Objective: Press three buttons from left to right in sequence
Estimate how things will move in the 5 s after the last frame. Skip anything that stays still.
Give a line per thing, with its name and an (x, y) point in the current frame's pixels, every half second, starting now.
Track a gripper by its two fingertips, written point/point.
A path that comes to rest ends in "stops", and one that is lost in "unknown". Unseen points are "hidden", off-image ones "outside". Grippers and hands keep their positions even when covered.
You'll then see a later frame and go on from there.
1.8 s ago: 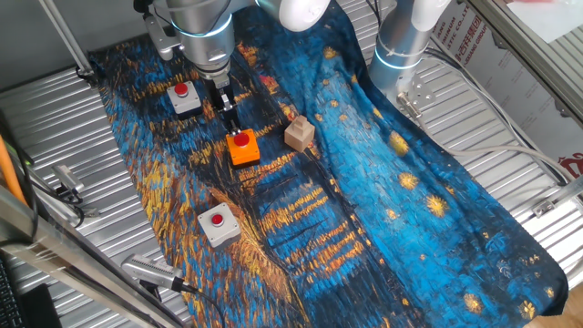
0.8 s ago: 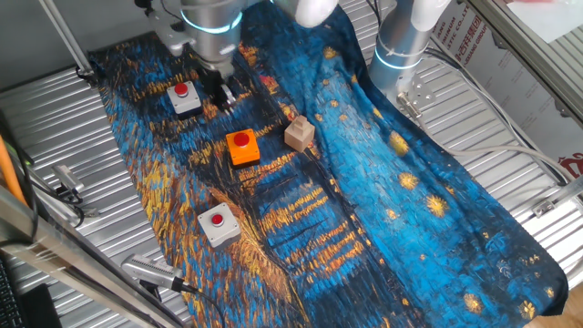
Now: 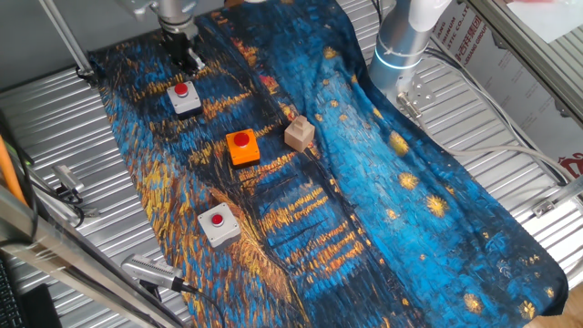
gripper: (188, 78)/(188, 78) (180, 74)/(180, 74) (172, 77)/(172, 77) stops

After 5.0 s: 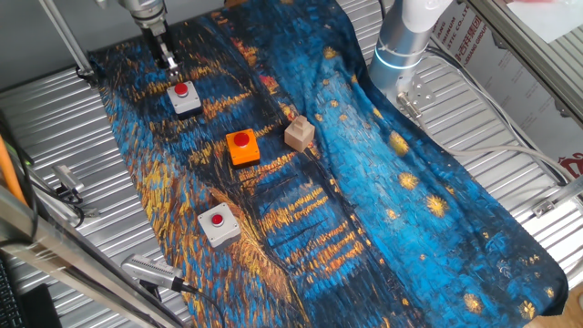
gripper: (174, 80)/(174, 80) (171, 79)/(171, 79) (169, 80)/(169, 80) (169, 87)/(169, 87) (171, 93)/(171, 93) (172, 95)/(172, 95) (175, 93)/(175, 93) stops

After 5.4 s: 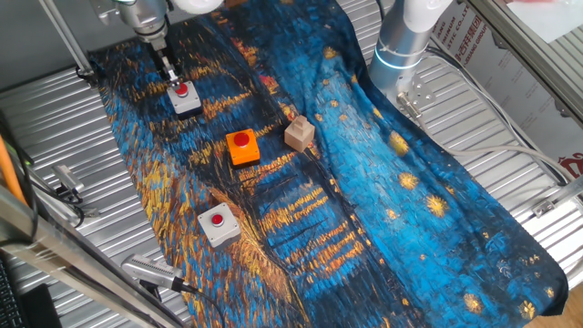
gripper: (176, 89)/(176, 89) (177, 90)/(177, 90) (177, 91)/(177, 91) (177, 90)/(177, 90) (178, 90)/(178, 90) (177, 90)/(177, 90) (177, 90)/(177, 90) (177, 89)/(177, 89) (193, 100)/(193, 100) (219, 118)/(219, 118) (235, 132)/(235, 132)

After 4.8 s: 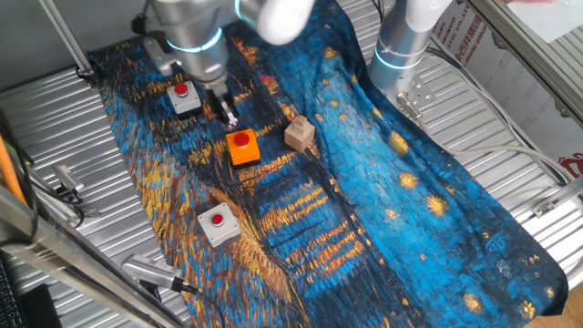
gripper: (231, 128)/(231, 128) (240, 136)/(240, 136) (238, 141)/(238, 141) (236, 141)/(236, 141) (241, 137)/(241, 137) stops

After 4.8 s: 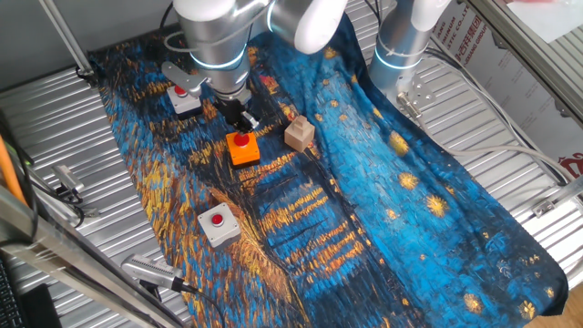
gripper: (242, 133)/(242, 133) (242, 133)/(242, 133) (242, 134)/(242, 134) (246, 145)/(246, 145) (261, 157)/(261, 157) (281, 182)/(281, 182) (301, 175)/(301, 175) (286, 182)/(286, 182) (252, 188)/(252, 188) stops

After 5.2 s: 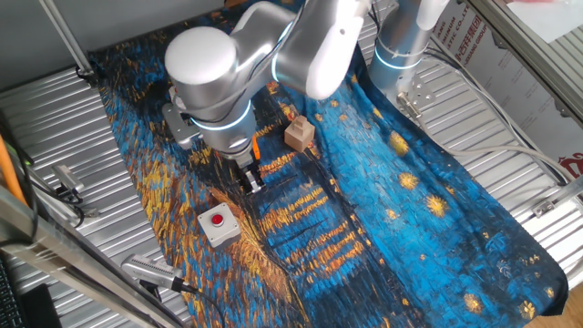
gripper: (252, 188)/(252, 188) (252, 189)/(252, 189) (251, 190)/(251, 190) (251, 189)/(251, 189) (252, 189)/(252, 189) (251, 189)/(251, 189) (252, 189)/(252, 189) (251, 190)/(251, 190) (237, 207)/(237, 207) (230, 213)/(230, 212) (214, 238)/(206, 225)

